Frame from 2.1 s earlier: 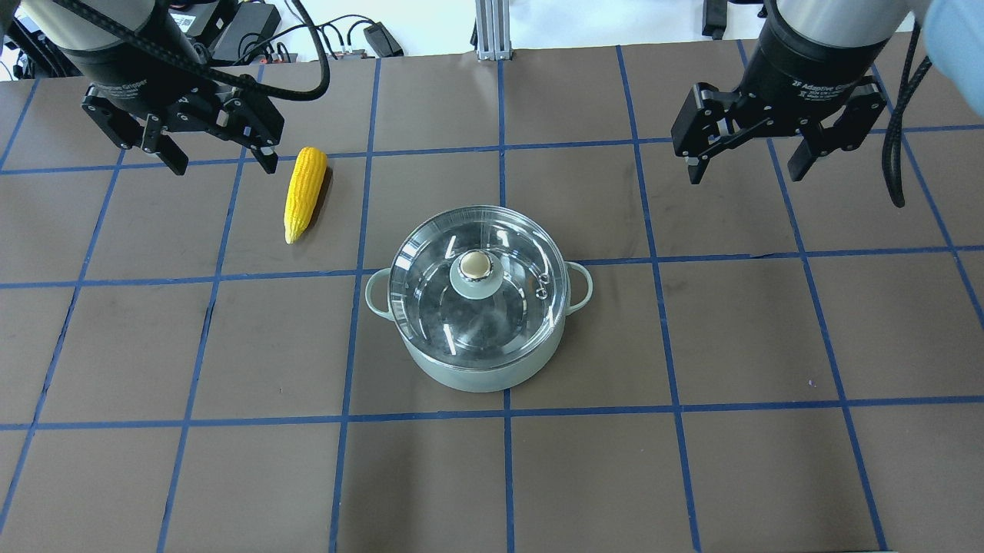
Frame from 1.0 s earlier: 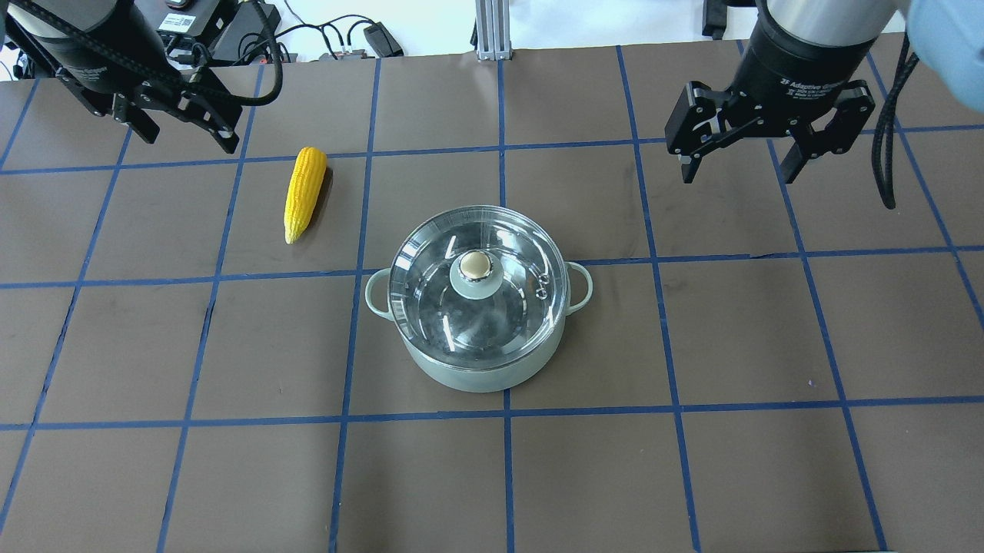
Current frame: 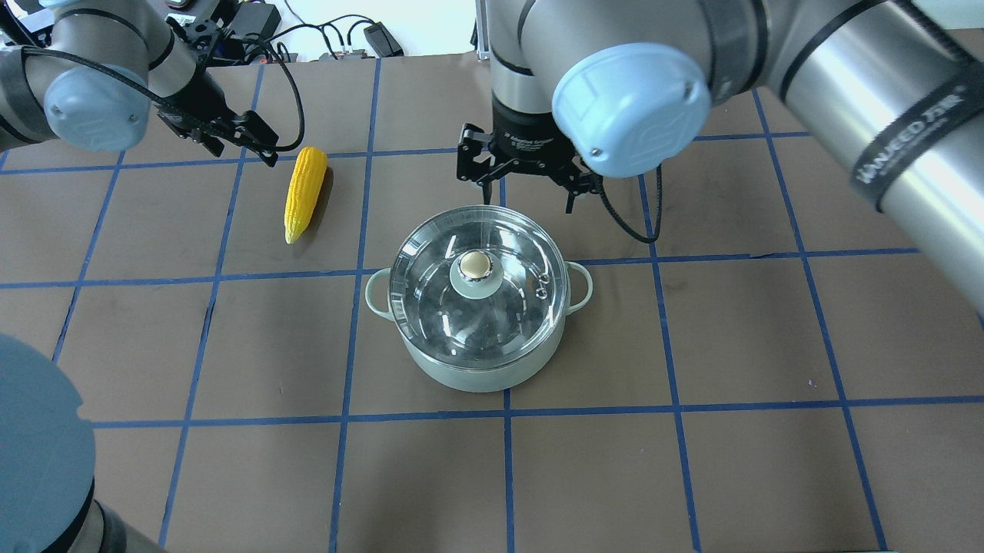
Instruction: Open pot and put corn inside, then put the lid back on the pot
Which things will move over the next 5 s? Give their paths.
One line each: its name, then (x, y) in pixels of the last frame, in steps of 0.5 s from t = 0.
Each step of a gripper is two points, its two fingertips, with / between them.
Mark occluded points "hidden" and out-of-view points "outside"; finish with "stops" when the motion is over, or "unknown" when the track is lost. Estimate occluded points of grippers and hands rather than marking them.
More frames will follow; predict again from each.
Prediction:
yellow corn cob: (304, 194) (304, 194) (304, 194) (304, 194) (293, 192) (272, 182) (284, 177) (357, 190) (450, 257) (477, 296) (480, 303)
glass pot lid with knob: (478, 286) (478, 286) (478, 286) (478, 286) (476, 284) (480, 270) (530, 250) (644, 225) (712, 214) (721, 214) (721, 215)
robot's left gripper: (223, 152)/(273, 160) (249, 167)/(295, 172) (272, 183)/(315, 184) (280, 192)/(320, 191) (290, 191)/(311, 189) (262, 182)/(286, 181) (273, 166)/(293, 164) (351, 173)/(374, 169) (460, 254)/(484, 252) (468, 283)/(491, 282) (474, 289)/(495, 288)
robot's right gripper: (491, 200)/(565, 209) (435, 244)/(503, 252) (439, 265)/(504, 271) (445, 271)/(500, 276) (454, 272)/(489, 276) (452, 259)/(488, 263) (496, 225)/(537, 228) (625, 203)/(671, 203) (700, 193)/(748, 191) stops

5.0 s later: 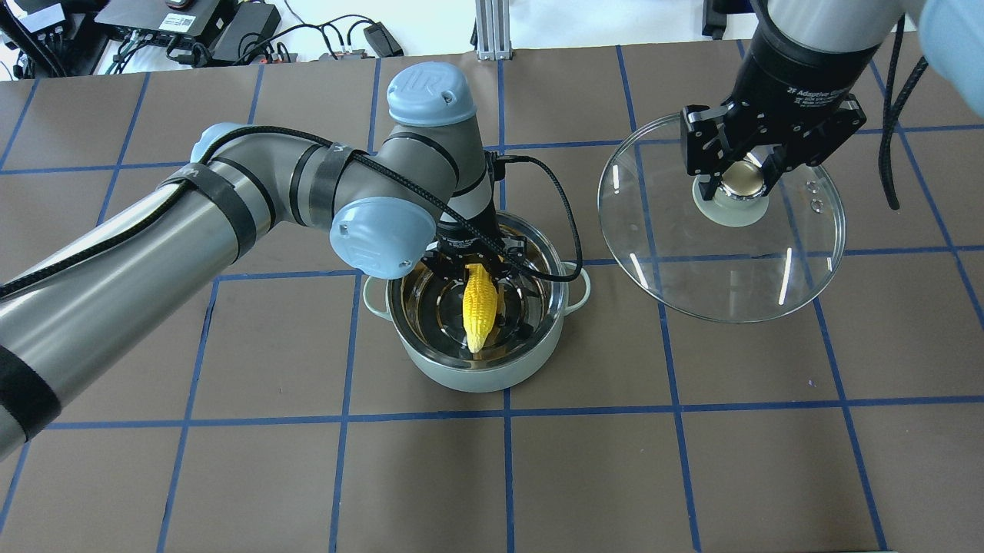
glass pot lid with knob: (721, 215) (721, 215) (723, 215) (725, 212) (698, 214) (581, 235) (507, 254) (476, 268) (474, 271) stops
robot's left gripper: (474, 289)/(495, 288) (473, 290)/(497, 289) (452, 290)/(509, 287) (424, 268)/(488, 263) (333, 195)/(401, 189) (245, 140)/(321, 137) (218, 133)/(297, 130) (223, 161)/(302, 159) (223, 170)/(302, 169) stops
robot's right gripper: (704, 197)/(752, 194) (704, 196)/(752, 193) (704, 195)/(753, 192) (703, 194)/(752, 191) (698, 192)/(747, 190) (566, 216)/(611, 217) (454, 226)/(493, 230) (452, 248)/(489, 251) (451, 256)/(487, 259) stops

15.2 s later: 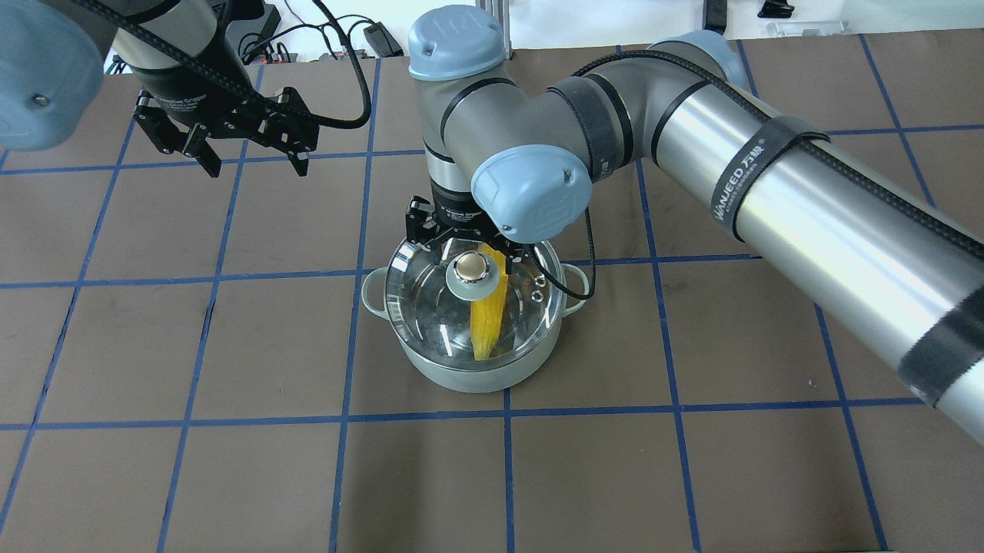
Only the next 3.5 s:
robot's right gripper: (438, 261)/(504, 271) (470, 231)/(540, 242) (604, 191)/(688, 199) (660, 190)/(748, 192) (666, 192)/(754, 191) (680, 177)/(771, 178) stops

